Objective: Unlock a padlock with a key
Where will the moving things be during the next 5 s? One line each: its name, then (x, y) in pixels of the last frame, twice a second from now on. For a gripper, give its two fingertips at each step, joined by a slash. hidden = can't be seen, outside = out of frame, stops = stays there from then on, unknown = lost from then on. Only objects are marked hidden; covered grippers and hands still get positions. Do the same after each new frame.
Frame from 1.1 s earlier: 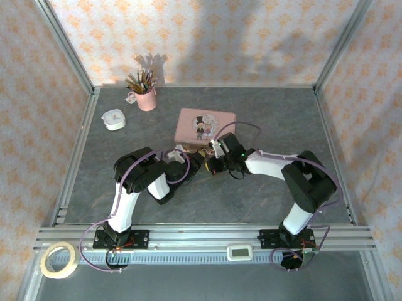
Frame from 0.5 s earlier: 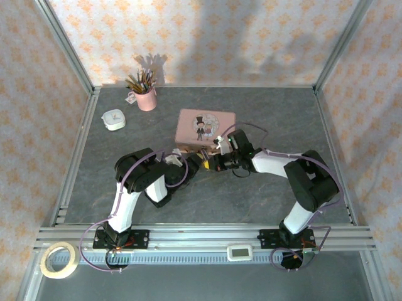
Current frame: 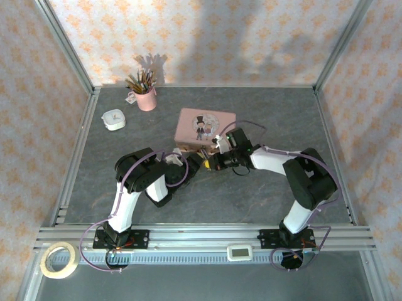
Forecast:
pink illustrated case: (205, 129) (206, 127) (207, 125) (209, 122) (204, 120) (206, 122) (210, 124) (213, 123) (214, 122) stops
brass padlock with key: (206, 156) (209, 155) (213, 154) (210, 148) (205, 143) (209, 148) (215, 151) (215, 150) (215, 149) stops
robot's left gripper: (204, 158)/(206, 155) (191, 156)/(193, 151) (176, 128)/(179, 122) (181, 124)/(186, 120) (193, 131)/(196, 127) (185, 128)/(189, 124) (182, 117)/(187, 113) (187, 121)/(192, 117) (187, 121)/(192, 117) (189, 122)/(194, 118) (190, 122)/(195, 119)
robot's right gripper: (206, 165)/(206, 165) (211, 157)/(211, 157) (213, 155)/(213, 155) (210, 149)/(210, 149) (202, 140)/(202, 140) (208, 150)/(208, 150) (214, 151)/(214, 151) (214, 153)/(214, 153) (215, 151)/(215, 151) (212, 145)/(212, 145) (211, 145)/(211, 145)

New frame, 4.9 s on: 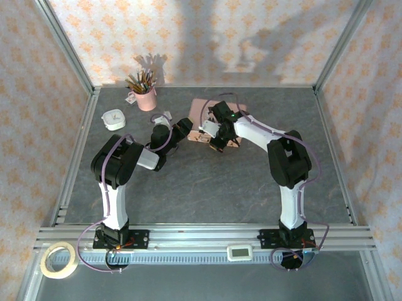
brass padlock with key: (214, 144) (210, 155) (205, 166) (202, 174) stops
robot's left gripper: (190, 122)/(195, 119) (184, 121)/(189, 117) (165, 116)/(172, 112) (134, 131)/(148, 122) (133, 135)/(147, 126) (126, 134)/(140, 124) (113, 137)/(131, 126) (107, 141)/(127, 130) (109, 142)/(131, 134) (112, 139)/(135, 133) (112, 138)/(135, 133)
robot's right gripper: (211, 145)/(211, 145) (206, 143)/(206, 143) (207, 169)/(207, 169) (203, 177)/(204, 177) (202, 180)/(205, 178) (202, 174)/(208, 168) (238, 126)/(251, 121) (276, 138)/(291, 139) (273, 139)/(295, 141) stops

